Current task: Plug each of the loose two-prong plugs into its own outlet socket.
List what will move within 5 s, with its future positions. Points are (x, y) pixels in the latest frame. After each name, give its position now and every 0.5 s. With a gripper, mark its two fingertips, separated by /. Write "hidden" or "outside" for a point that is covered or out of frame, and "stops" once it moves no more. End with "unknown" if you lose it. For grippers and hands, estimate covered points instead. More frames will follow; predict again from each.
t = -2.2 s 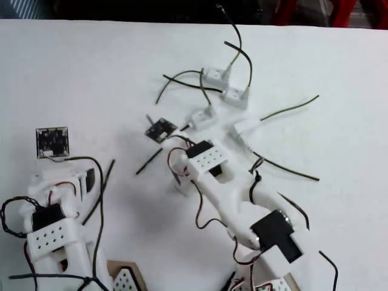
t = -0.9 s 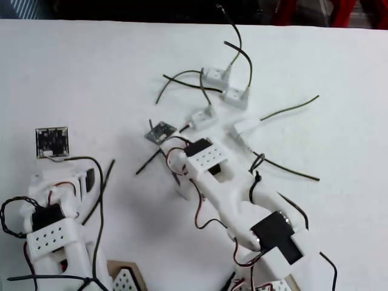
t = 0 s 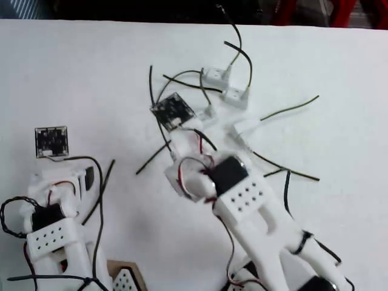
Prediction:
white plug with green wire: (174, 159) (173, 159) (174, 159) (177, 167) (181, 163) (196, 149) stops
white outlet socket with black cord: (78, 233) (78, 233) hidden hidden (78, 233) (78, 233) (80, 226) (93, 202) (122, 167) (127, 155) (128, 157)
left gripper: (88, 169)/(92, 168) (112, 142)/(124, 135) (158, 145)/(171, 141) (147, 140)/(180, 154) (119, 156)/(135, 159) (86, 191)/(107, 204) (82, 203)/(100, 208) (99, 190)/(111, 187) (124, 153)/(136, 156) (131, 143)/(145, 145) (118, 135)/(147, 147)
right gripper: (171, 169)/(179, 162) (167, 161)/(178, 156) (163, 163)/(175, 160) (165, 166)/(175, 162) (171, 159)/(179, 155) (186, 143)/(194, 141) stops

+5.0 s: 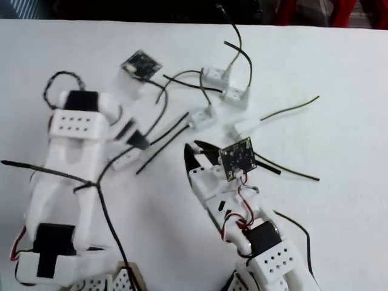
white plug with green wire: (196, 149) (196, 149) (196, 149) (189, 150) (173, 153) (156, 156) (135, 154) (129, 155) (132, 152) (133, 154) (141, 158)
white outlet socket with black cord: (128, 157) (128, 156) (135, 157) (145, 161) (145, 160) (145, 160) (145, 160) (147, 158) (149, 157) (151, 155) (158, 158)
left gripper: (118, 135)/(147, 147) (109, 155)/(126, 169) (122, 156)/(138, 168) (133, 155)/(152, 166) (121, 160)/(135, 166) (109, 166)/(117, 166) (100, 169)/(105, 167) stops
right gripper: (186, 143)/(194, 141) (186, 143)/(194, 141) (186, 143)/(194, 141) (179, 145)/(188, 142) (163, 151)/(172, 147) (147, 157)/(156, 152) (129, 159)/(138, 153) (124, 159)/(132, 153) (127, 156)/(135, 150) (129, 158)/(137, 152) (136, 162)/(144, 156)

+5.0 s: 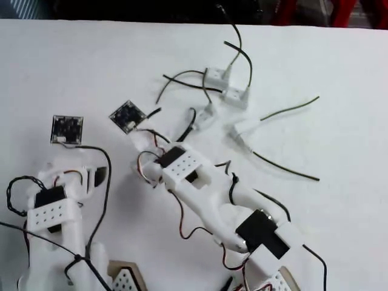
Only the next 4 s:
white plug with green wire: (141, 158) (162, 142) (185, 129) stops
white outlet socket with black cord: (158, 158) (178, 141) (195, 129) stops
white socket with pre-inserted plug: (205, 118) (207, 118) (221, 112) stops
left gripper: (101, 170)/(105, 168) (101, 170)/(105, 168) (100, 168)/(105, 165) (95, 164)/(101, 161) (90, 160)/(96, 157) (89, 155)/(96, 154) (119, 167)/(126, 167) (130, 198)/(136, 198) (130, 198)/(136, 198)
right gripper: (136, 162)/(144, 156) (158, 147)/(166, 141) (184, 133)/(195, 125) (196, 146)/(209, 138) (208, 159)/(223, 151) (213, 162)/(227, 156) (213, 162)/(219, 161) (229, 170)/(235, 169) (235, 193)/(241, 192)

